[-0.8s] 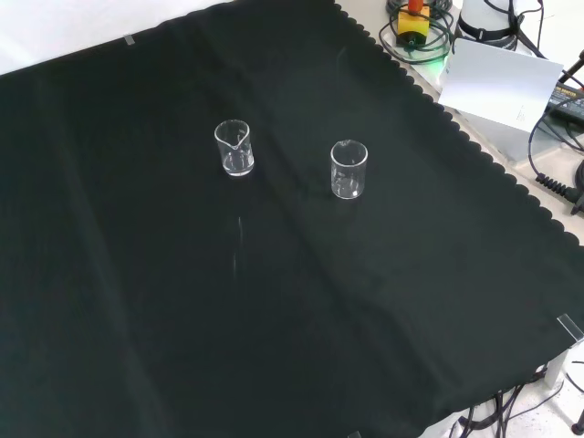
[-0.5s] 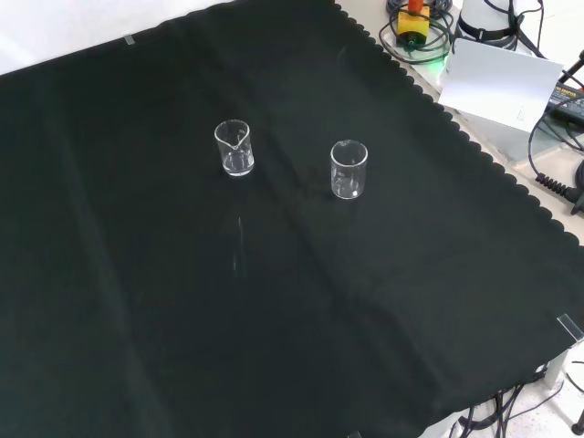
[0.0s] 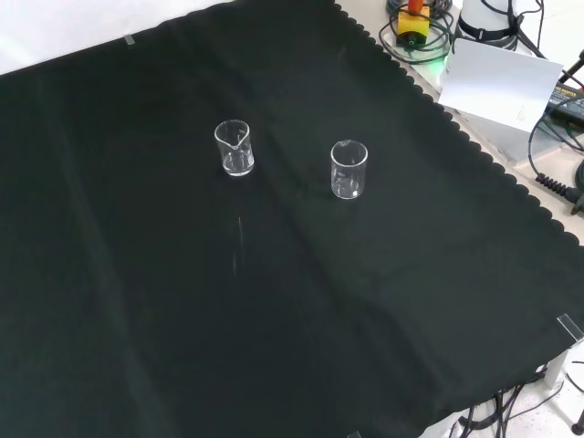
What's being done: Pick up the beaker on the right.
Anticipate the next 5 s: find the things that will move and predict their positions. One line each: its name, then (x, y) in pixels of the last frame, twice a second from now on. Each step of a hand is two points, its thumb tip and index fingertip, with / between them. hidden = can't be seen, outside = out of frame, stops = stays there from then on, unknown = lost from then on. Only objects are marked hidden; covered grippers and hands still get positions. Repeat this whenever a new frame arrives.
white five-fingered robot hand: outside outside outside (252, 46)/(188, 33) (248, 73)/(184, 65) (245, 99)/(180, 97) (248, 113)/(184, 117) (259, 120)/(194, 127) (260, 128)/(195, 135) (259, 137)/(194, 142) (258, 144)/(196, 148)

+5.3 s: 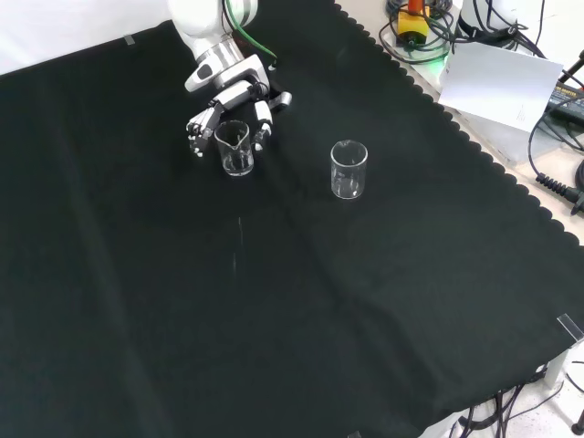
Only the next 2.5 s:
clear glass beaker with spout: (235, 148) (233, 148) (235, 150) (235, 149) (236, 132) (232, 92)
white five-fingered robot hand: (257, 147)/(199, 151) (254, 147)/(208, 151) (256, 151)/(212, 156) (255, 152)/(214, 158) (259, 138)/(217, 140) (256, 104)/(206, 98)

